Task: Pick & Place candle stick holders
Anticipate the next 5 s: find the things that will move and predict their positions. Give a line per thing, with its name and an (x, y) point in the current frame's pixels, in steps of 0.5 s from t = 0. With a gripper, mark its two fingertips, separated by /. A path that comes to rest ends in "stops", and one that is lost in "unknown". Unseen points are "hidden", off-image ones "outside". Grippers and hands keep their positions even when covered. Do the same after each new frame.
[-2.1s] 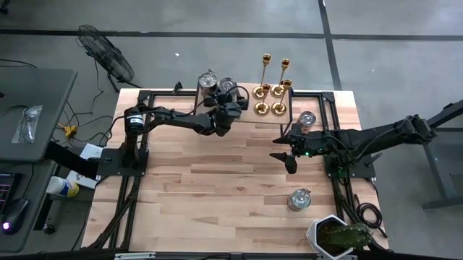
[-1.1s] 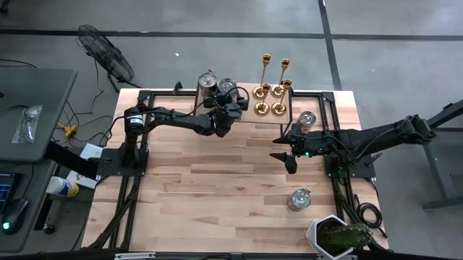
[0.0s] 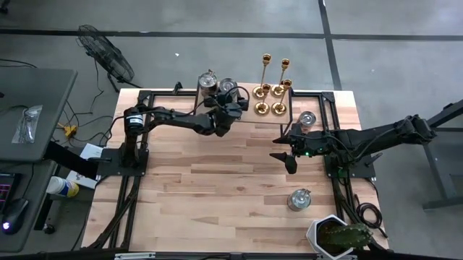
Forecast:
robot's left gripper: (220, 87)/(237, 89) (220, 87)/(239, 89) (221, 89)/(240, 93) (221, 94)/(239, 98) (222, 99)/(239, 107) (211, 105)/(227, 118) (196, 108)/(210, 119) (194, 120)/(196, 122) (188, 132)/(189, 132) (183, 139)/(183, 140) (185, 157)/(185, 158)

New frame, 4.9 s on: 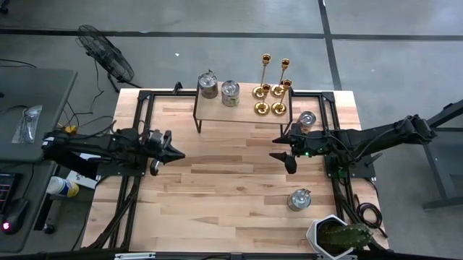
robot's right gripper: (269, 154)/(272, 142) (269, 154)/(272, 142) (269, 154)/(272, 142) (269, 154)/(272, 142) (269, 154)/(272, 142) (269, 154)/(272, 142) (269, 154)/(272, 142) (269, 154)/(272, 142) (269, 154)/(272, 142) (270, 154)/(274, 145) (282, 154)/(290, 151)

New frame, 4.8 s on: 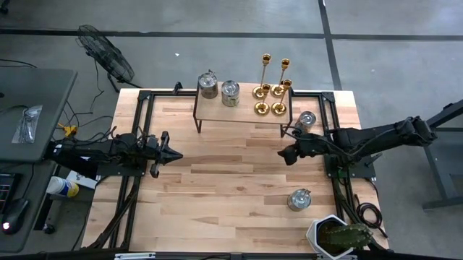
robot's right gripper: (277, 153)/(285, 148) (290, 151)/(300, 149) (301, 146)/(313, 145) (301, 144)/(312, 139) (306, 143)/(310, 131) (306, 137)/(310, 123) (302, 142)/(309, 126) (299, 136)/(315, 130) (302, 124)/(319, 127) (304, 117)/(319, 126) (302, 114)/(316, 126)

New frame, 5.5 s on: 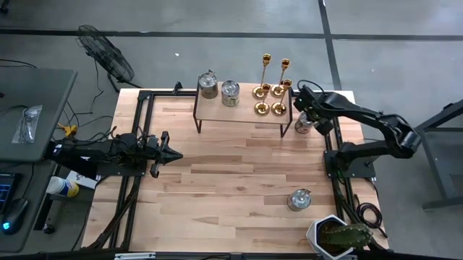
glass jar with metal lid: (305, 122) (305, 122) (307, 125) (309, 128) (309, 132) (307, 138) (300, 147) (291, 156) (273, 161) (244, 159) (225, 152)
robot's right gripper: (302, 111)/(314, 124) (302, 113)/(314, 125) (302, 115)/(313, 126) (301, 118)/(313, 128) (305, 124)/(318, 133) (303, 130)/(317, 138) (293, 140)/(308, 143) (286, 152)/(301, 151) (270, 159)/(284, 157) (238, 159)/(253, 155) (215, 152)/(230, 148)

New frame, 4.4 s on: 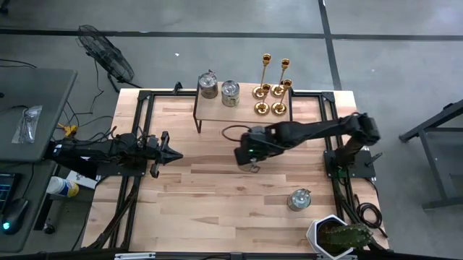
glass jar with metal lid: (248, 160) (229, 153) (225, 150) (231, 154) (233, 155) (234, 154) (234, 154) (233, 155) stops
robot's left gripper: (183, 157)/(183, 158) (183, 157)/(183, 158) (183, 157)/(183, 158) (183, 158)/(183, 158) (183, 157)/(183, 158) (183, 155)/(183, 156) (184, 152)/(183, 153) (186, 141)/(187, 156) (196, 144)/(195, 162) (219, 149)/(217, 169) (231, 149)/(229, 169)
robot's right gripper: (244, 159)/(259, 155) (218, 155)/(234, 150) (217, 149)/(233, 144) (226, 159)/(240, 150) (229, 163)/(238, 149) (230, 163)/(236, 147) (231, 164)/(236, 148) (231, 165)/(236, 148) (230, 165)/(235, 148) (227, 164)/(232, 148) (224, 166)/(229, 149)

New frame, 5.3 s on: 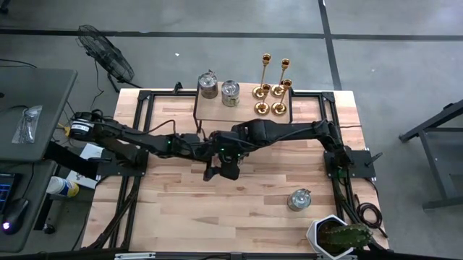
glass jar with metal lid: (229, 155) (224, 149) (220, 142) (215, 133) (211, 120) (206, 106) (209, 105) (210, 103) (208, 100) stops
robot's left gripper: (233, 151)/(231, 170) (232, 151)/(231, 169) (231, 148)/(231, 165) (214, 120)/(222, 136) (204, 107)/(217, 120) (203, 99)/(216, 109) (207, 97)/(220, 106) (208, 97)/(221, 106) (203, 95)/(217, 103) stops
robot's right gripper: (225, 167)/(229, 150) (225, 168)/(229, 151) (231, 168)/(235, 149) (244, 158)/(252, 139) (257, 160)/(264, 145) (266, 162)/(268, 159) (271, 164)/(271, 164) stops

